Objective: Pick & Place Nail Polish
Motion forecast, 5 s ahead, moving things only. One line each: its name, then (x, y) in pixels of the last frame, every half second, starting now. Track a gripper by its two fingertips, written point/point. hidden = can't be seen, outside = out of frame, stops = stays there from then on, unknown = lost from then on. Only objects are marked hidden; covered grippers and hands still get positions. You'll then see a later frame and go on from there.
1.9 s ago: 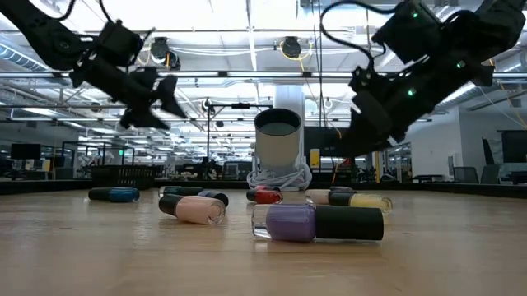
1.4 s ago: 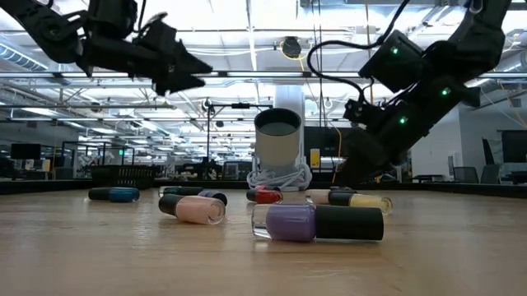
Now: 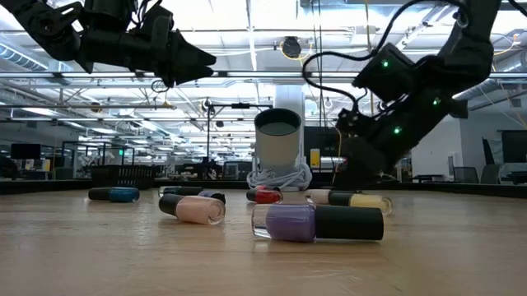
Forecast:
dark nail polish bottle: (343, 191) (307, 109) (304, 99) (313, 94) (315, 94) (314, 95) (296, 101) (267, 111) (238, 107) hidden hidden
robot's left gripper: (215, 71)/(217, 61) (224, 69)/(225, 53) (270, 83)/(276, 58) (312, 113)/(321, 88) (334, 109)/(345, 82) (336, 102)/(338, 97) (318, 105)/(320, 102) (273, 109)/(273, 113) (242, 105)/(243, 107) (157, 122)/(160, 122) (137, 158)/(141, 158)
robot's right gripper: (335, 195)/(339, 194) (300, 91)/(299, 99) (303, 103)/(304, 102) (313, 98)/(315, 92) (313, 99)/(315, 94) (314, 103)/(316, 96) (312, 105)/(319, 97) (321, 106)/(328, 101) stops

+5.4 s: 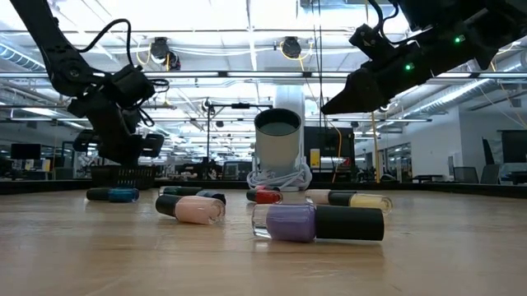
robot's left gripper: (129, 165)/(137, 165) (116, 165)/(138, 168) (133, 167)/(156, 165) (140, 166)/(163, 163) (136, 167)/(159, 165) (131, 162)/(151, 161) (181, 132)/(194, 123) (199, 112)/(209, 103) stops
robot's right gripper: (322, 110)/(330, 106) (322, 110)/(330, 106) (322, 110)/(330, 106) (323, 111)/(330, 107) (323, 111)/(330, 107) (322, 111)/(330, 107) (299, 136)/(307, 139) (265, 188)/(277, 188) (273, 200)/(282, 199) (276, 202)/(278, 202) (264, 149)/(265, 152)

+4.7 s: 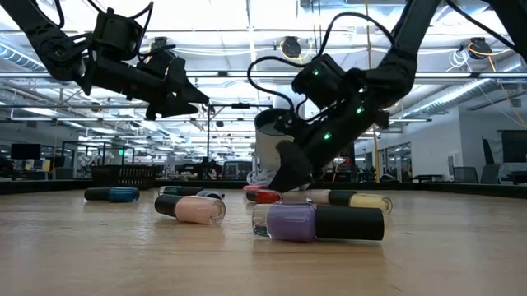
coral pink nail polish bottle: (258, 191) hidden hidden hidden hidden hidden (263, 125) (270, 119) (270, 115) (267, 99) (267, 99)
robot's left gripper: (200, 110)/(209, 101) (200, 110)/(209, 101) (200, 111)/(209, 101) (200, 111)/(209, 101) (200, 111)/(209, 101) (200, 111)/(209, 101) (200, 110)/(210, 100) (209, 130)/(219, 110) (262, 112)/(269, 89) (280, 110)/(288, 86) (282, 103)/(285, 96)
robot's right gripper: (271, 195)/(273, 195) (260, 76)/(259, 82) outside outside outside outside (272, 117)/(272, 120) (281, 123)/(282, 121) (281, 121)/(282, 118) (278, 106)/(279, 103) (279, 107)/(281, 104)

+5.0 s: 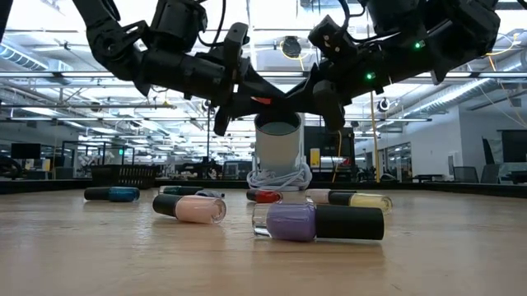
coral pink nail polish bottle: (267, 99) (263, 104) (183, 118) hidden hidden hidden hidden hidden hidden hidden hidden
pale pink nail polish bottle: (327, 197) (327, 197) (327, 197) (327, 197) (327, 197) (327, 197) (327, 197) (327, 197) (326, 197) (328, 197) (314, 138)
robot's left gripper: (282, 103)/(285, 96) (273, 105)/(275, 101) (181, 121)/(185, 122) (121, 146)/(125, 148) (108, 157)/(124, 164) (108, 155)/(132, 166) (113, 163)/(140, 169) (134, 164)/(159, 168) (132, 162)/(154, 168) (124, 156)/(146, 165) (144, 127)/(165, 128)
robot's right gripper: (279, 107)/(281, 104) (282, 115)/(288, 109) (296, 102)/(301, 101) (297, 100)/(302, 100) (297, 100)/(302, 100) (296, 96)/(300, 99) (335, 144)/(334, 147) (339, 200)/(340, 197) (342, 210)/(342, 209) (341, 206)/(340, 205) (315, 134)/(316, 133)

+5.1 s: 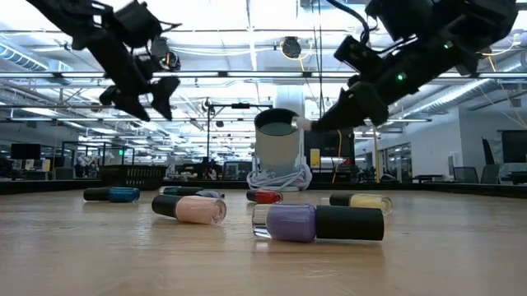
pale pink nail polish bottle: (310, 125) (301, 55) hidden hidden hidden (325, 124) (323, 122) (324, 122) (324, 123) (332, 79) (312, 76)
robot's left gripper: (151, 122)/(171, 120) (163, 115)/(182, 112) (162, 116)/(182, 113) (162, 116)/(182, 113) (162, 117)/(181, 114) (154, 141)/(173, 137) (144, 181)/(162, 182) (137, 181)/(155, 183) (150, 177)/(168, 176) (154, 175)/(172, 173) (158, 174)/(176, 172)
robot's right gripper: (313, 126)/(314, 125) (290, 66)/(289, 69) outside outside outside (330, 127)/(327, 129) (327, 124)/(325, 127) (327, 124)/(325, 127) (327, 127)/(324, 126) (335, 83)/(336, 78) (312, 84)/(313, 82)

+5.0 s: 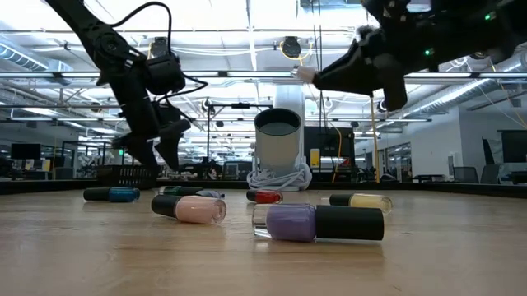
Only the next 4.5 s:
pale pink nail polish bottle: (312, 76) (307, 70) hidden hidden (309, 106) (313, 101) (306, 90) stops
robot's left gripper: (158, 174)/(176, 172) (163, 172)/(181, 169) (163, 172)/(181, 169) (189, 164)/(204, 155) (239, 117)/(248, 96) (253, 91)/(259, 66) (275, 96)/(283, 71) (310, 104)/(320, 77) (309, 106)/(320, 81) (313, 96)/(316, 91)
robot's right gripper: (312, 84)/(313, 82) outside outside (309, 26)/(306, 32) (315, 119)/(316, 117) (316, 100)/(317, 98) (308, 94)/(309, 92) (309, 96)/(310, 94) stops

